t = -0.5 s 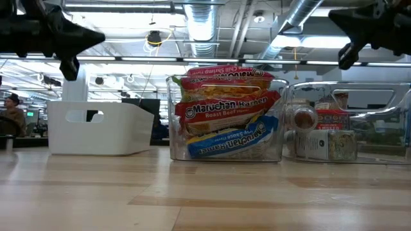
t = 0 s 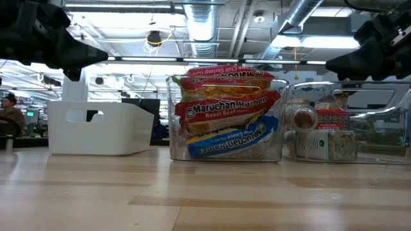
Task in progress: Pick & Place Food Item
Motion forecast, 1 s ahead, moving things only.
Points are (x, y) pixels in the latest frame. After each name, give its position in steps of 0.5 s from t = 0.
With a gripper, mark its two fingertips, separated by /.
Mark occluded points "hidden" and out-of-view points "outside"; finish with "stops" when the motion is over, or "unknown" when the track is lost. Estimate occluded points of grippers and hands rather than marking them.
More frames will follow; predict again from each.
robot's left gripper: (108, 57)/(108, 56) (109, 73)/(109, 73) (109, 76)/(109, 76)

